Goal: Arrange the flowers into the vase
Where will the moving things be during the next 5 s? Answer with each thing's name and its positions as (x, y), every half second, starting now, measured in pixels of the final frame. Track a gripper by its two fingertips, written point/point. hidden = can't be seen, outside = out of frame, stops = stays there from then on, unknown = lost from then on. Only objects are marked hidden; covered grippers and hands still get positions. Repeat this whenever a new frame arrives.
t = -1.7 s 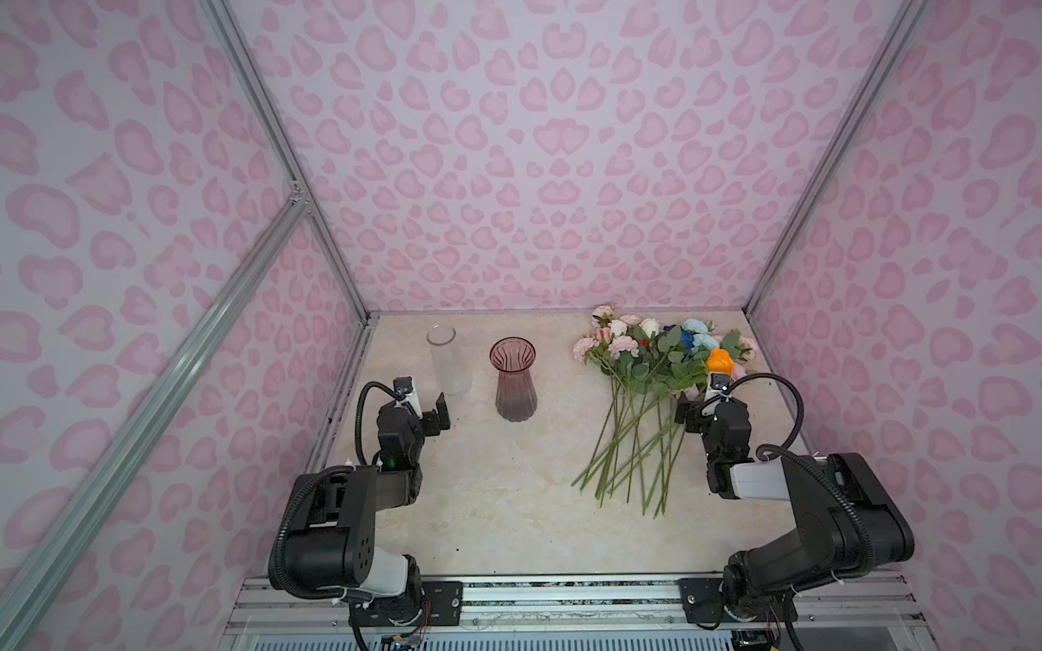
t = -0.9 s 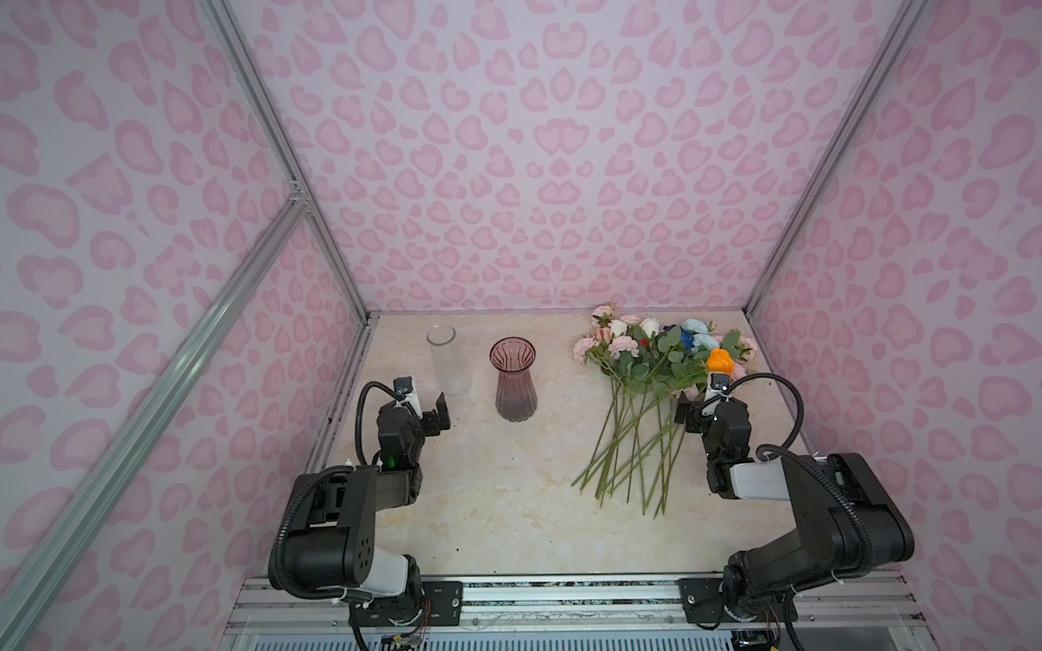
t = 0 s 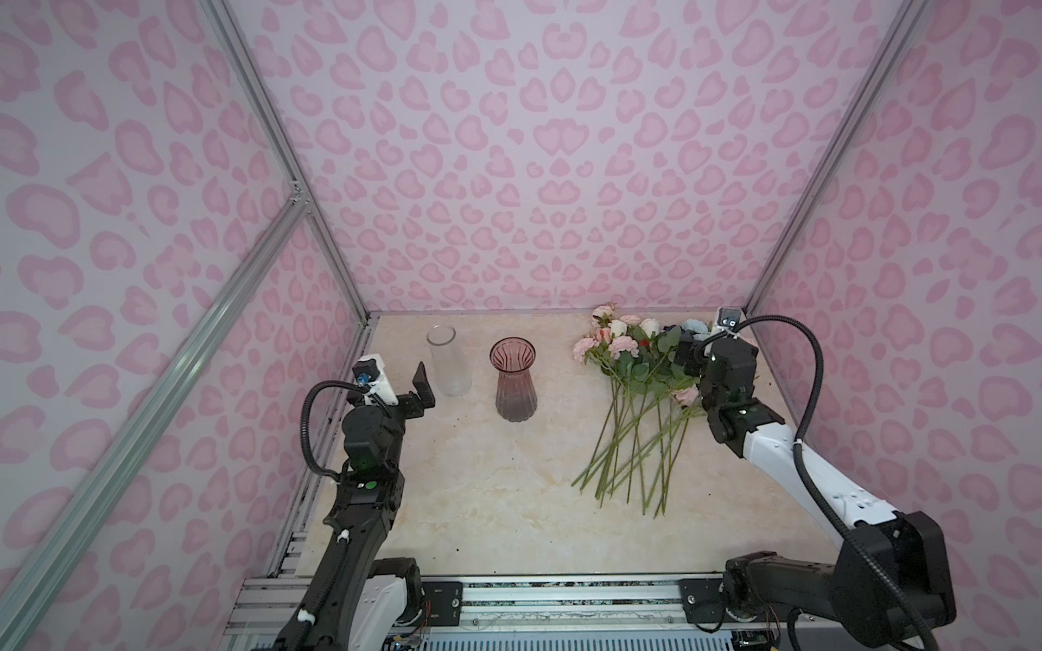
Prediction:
ribbed purple glass vase: (515, 379) (515, 379) (515, 379) (515, 379) (515, 379) (523, 384) (532, 389) (555, 409) stops
robot's left gripper: (377, 372)/(422, 365) (364, 391)/(398, 365) (420, 435)/(443, 417) (428, 440)/(453, 423) (430, 442)/(455, 425) (429, 442)/(454, 425) (430, 439)/(455, 423) (455, 424)/(479, 411) (473, 394)/(499, 385) (498, 339)/(526, 335) (525, 349)/(551, 345)
robot's right gripper: (689, 334)/(737, 341) (673, 341)/(693, 349) (562, 341)/(586, 343) (524, 351)/(543, 352) (525, 355)/(535, 355) (529, 354)/(530, 354) (546, 363)/(548, 363) (575, 388)/(577, 388) (573, 378)/(586, 379) (633, 373)/(651, 374) (637, 391)/(644, 392)

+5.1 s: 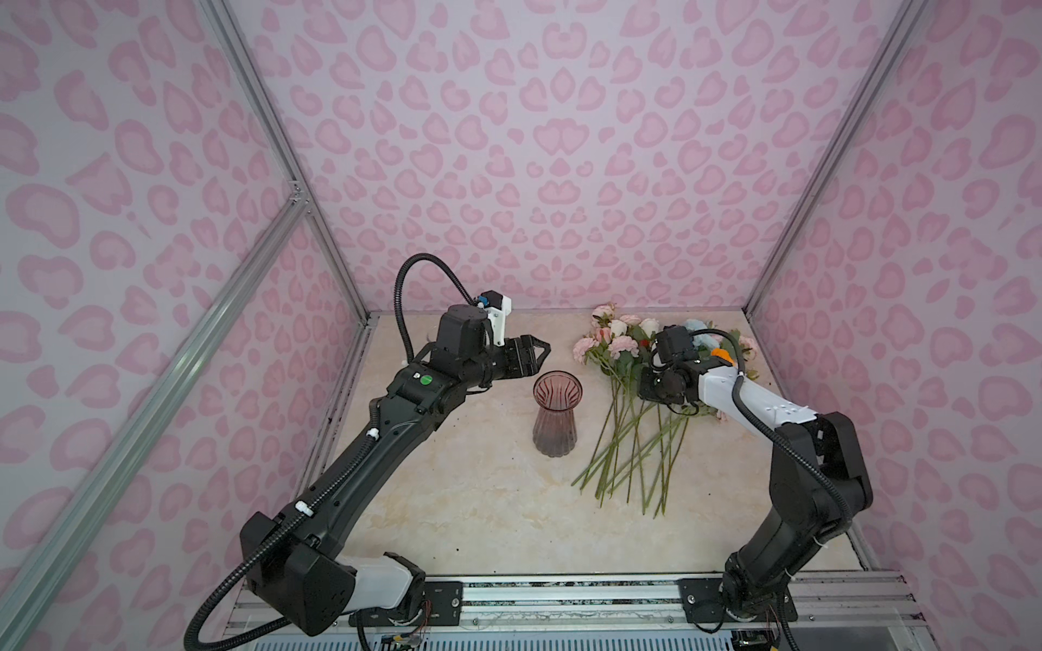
blue rose: (656, 400) (654, 391) (659, 366) (665, 285) (662, 222) (613, 248) (573, 301) (548, 314) (532, 312) stops
orange flower: (672, 413) (675, 412) (681, 414) (696, 434) stops
robot's left gripper: (524, 352)/(550, 349) (530, 366)/(555, 363) (532, 368)/(557, 365) (534, 364)/(557, 363) (528, 359)/(553, 362) (503, 344)/(532, 350) (504, 343)/(532, 347) (507, 345)/(534, 348) (508, 346)/(534, 348) (516, 345)/(539, 354) (565, 374)/(584, 388)
robot's right gripper: (640, 391)/(648, 392) (640, 387)/(642, 388) (648, 362)/(648, 363) (647, 282)/(648, 283) (635, 247)/(635, 247) (582, 256)/(583, 256) (556, 331)/(557, 331) (561, 341)/(565, 341) (583, 333)/(589, 334) (631, 367)/(634, 367) (627, 402)/(632, 403)

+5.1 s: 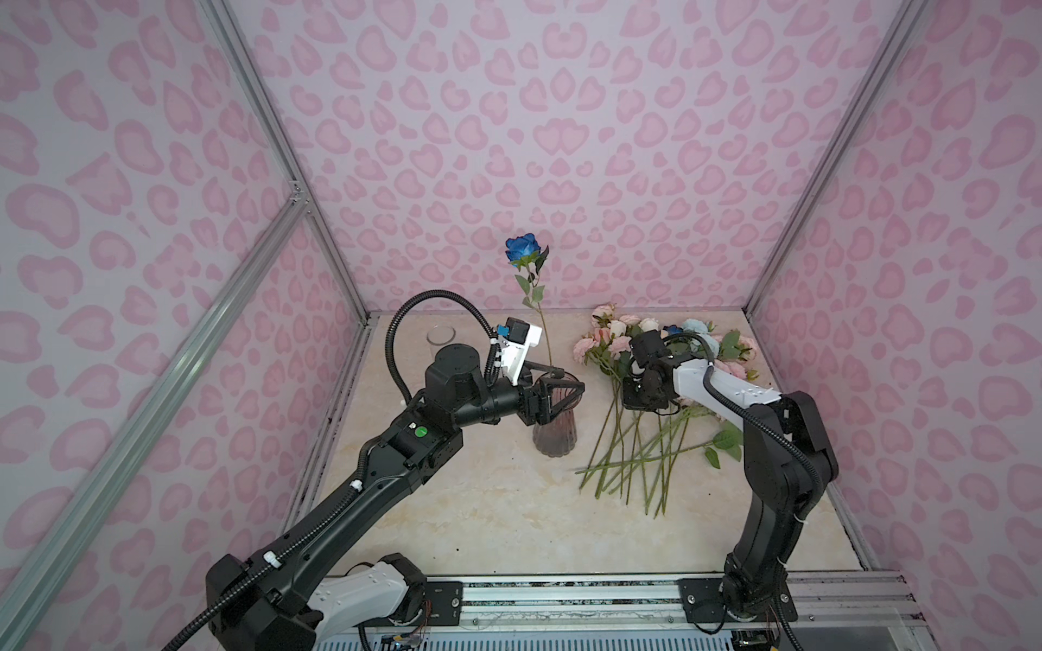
pink peony stem with two blooms: (617, 395) (615, 394) (624, 353) (643, 277) (638, 233) (562, 267) (524, 255) (508, 239) (539, 255) (568, 272) (559, 298)
robot's left gripper: (565, 374)/(584, 389) (566, 374)/(585, 389) (564, 372)/(584, 387) (560, 371)/(581, 386) (525, 357)/(554, 371) (549, 371)/(565, 391) (555, 376)/(556, 377) (538, 327)/(540, 328) (577, 308)/(580, 309) (579, 348)/(582, 349) (568, 363)/(573, 365)
robot's right gripper: (626, 404)/(633, 405) (631, 409)/(631, 409) (639, 371)/(640, 371) (643, 313)/(644, 313) (631, 280)/(633, 280) (561, 335)/(562, 335) (541, 349)/(548, 346) (592, 365)/(609, 358) (669, 367)/(687, 367) (664, 377)/(683, 377) (654, 383)/(672, 384)

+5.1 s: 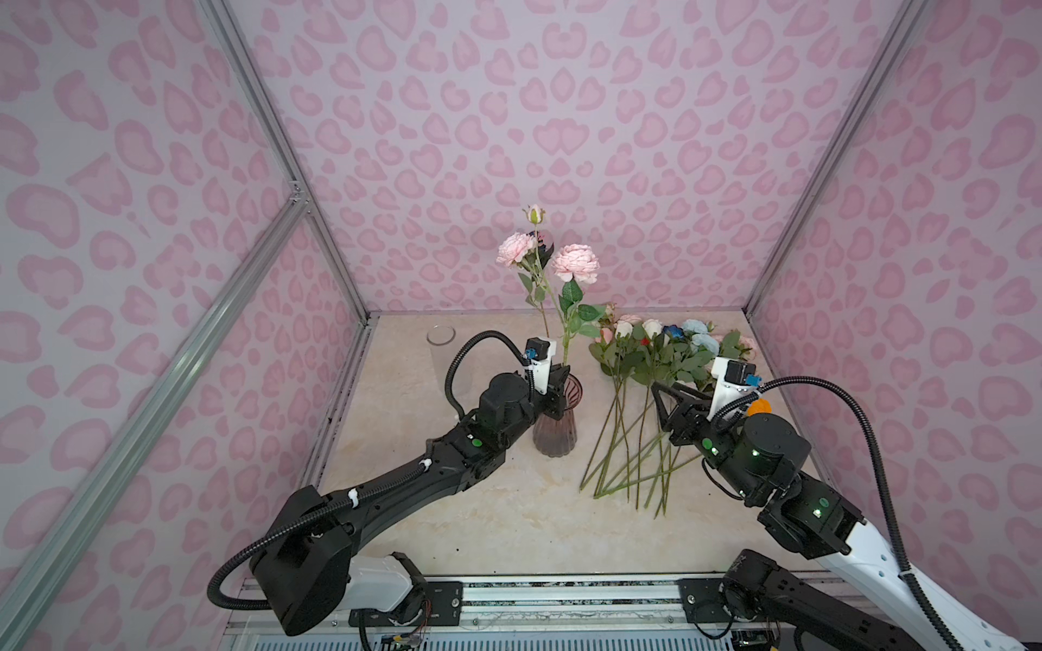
pink peony stem with two blooms: (557, 303) (554, 319) stops
pink rose: (619, 395) (619, 395) (619, 395) (619, 395) (619, 395) (619, 395) (620, 395) (623, 385) (630, 371) (636, 384) (635, 391)
white rose: (628, 394) (628, 394) (628, 394) (628, 394) (628, 394) (628, 394) (628, 394) (627, 392) (626, 395) (632, 414) (632, 425)
robot's left gripper: (565, 366)/(571, 368) (558, 373)/(566, 377) (550, 373)/(559, 378) (457, 359)/(494, 359) (439, 368)/(471, 354) (440, 372)/(473, 363) (451, 372)/(481, 363) (456, 372)/(485, 365) (465, 372)/(493, 366) stops
robot's right gripper: (654, 384)/(672, 385) (656, 385)/(674, 386) (658, 387)/(677, 388) (651, 386)/(668, 389) (621, 390)/(629, 391) (608, 386)/(614, 386) (620, 407)/(623, 406) (624, 392)/(624, 392) (632, 384)/(632, 384) (640, 395)/(643, 396) (630, 395)/(641, 396)

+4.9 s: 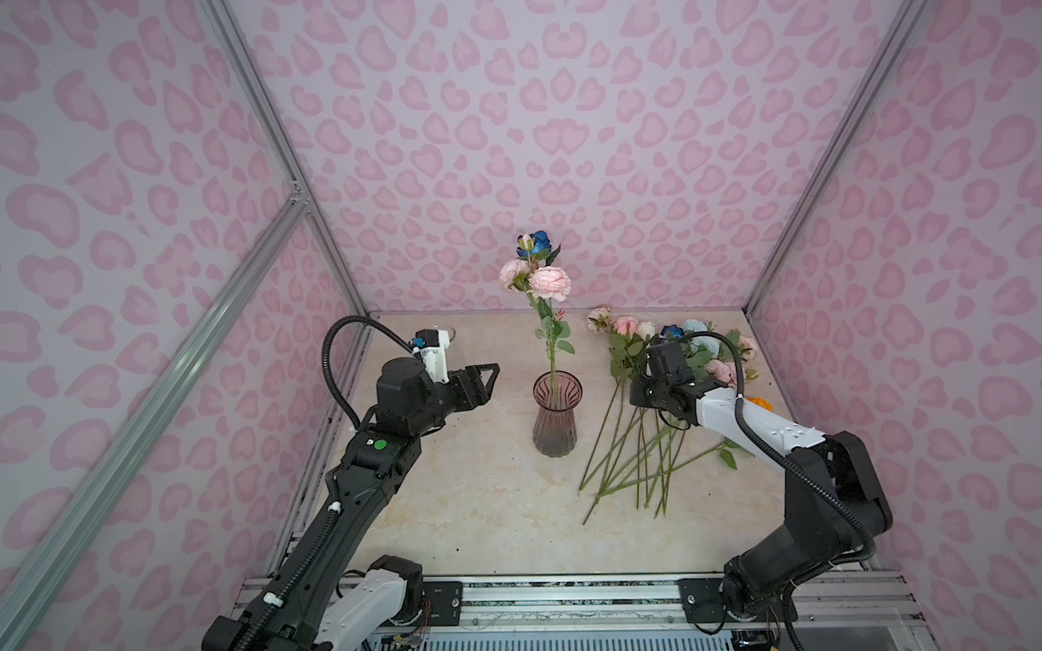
pink rose: (635, 391) (635, 391) (636, 389) (640, 363) (635, 333) (604, 333) (596, 330) (575, 275) (574, 276) (586, 333) (589, 329)
robot's left gripper: (472, 372)/(498, 368) (473, 373)/(499, 368) (474, 373)/(500, 368) (476, 373)/(501, 368) (505, 378)/(530, 388) (591, 368)/(609, 388) (610, 373)/(610, 374) (582, 305)/(584, 306) (583, 303)/(585, 304) (581, 352)/(586, 355) (569, 362)/(578, 368)
robot's right gripper: (633, 389)/(645, 391) (633, 404)/(643, 405) (640, 416)/(641, 416) (644, 398)/(645, 398) (638, 380)/(639, 380) (606, 403)/(607, 403) (597, 403)/(599, 402) (622, 410)/(641, 399) (648, 406)/(668, 398) stops

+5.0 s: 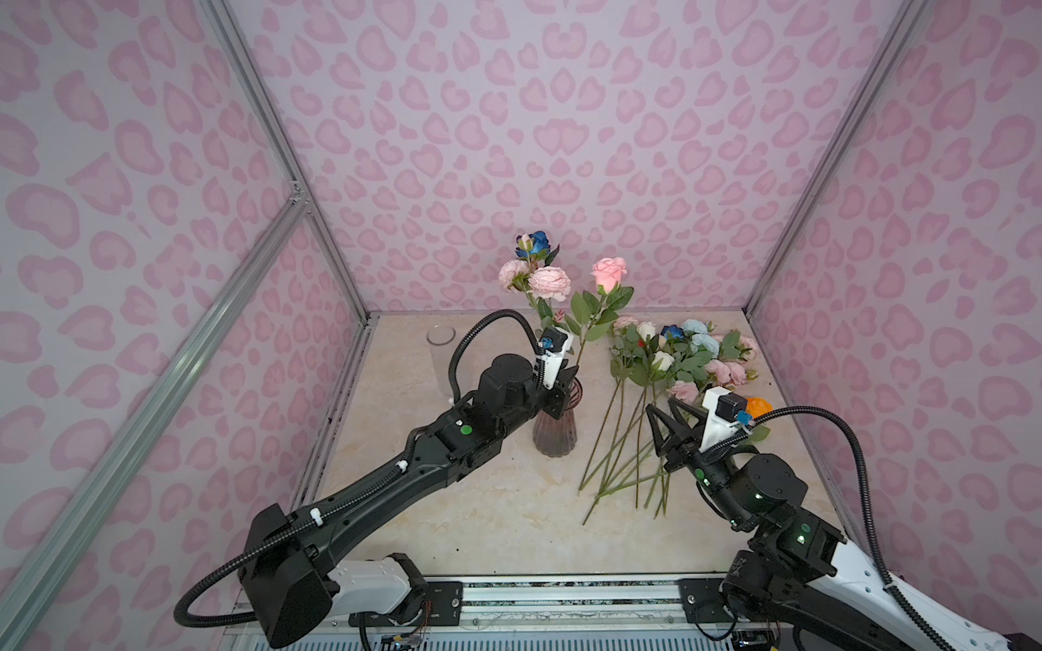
pink rose: (589, 329) (572, 323) stops
white rose: (632, 425) (632, 425) (632, 425) (632, 425) (632, 425) (632, 424) (638, 413) (662, 378) (676, 359) (665, 362) (652, 365)
robot's left gripper: (569, 362)/(578, 368) (523, 376)/(536, 382) (457, 428)/(493, 431) (457, 453)/(492, 448) (466, 468)/(498, 459) (468, 469)/(499, 459) (471, 461)/(503, 452) (487, 441)/(518, 438) (532, 410)/(560, 429) (589, 399)/(612, 424) (618, 406)/(632, 423)
robot's right gripper: (648, 406)/(668, 400) (644, 404)/(665, 398) (630, 373)/(654, 372) (641, 382)/(656, 384) (636, 404)/(647, 407) (632, 405)/(635, 406) (638, 391)/(638, 392) (663, 353)/(664, 353) (671, 344)/(672, 344) (656, 357)/(656, 357) (643, 360)/(644, 360)

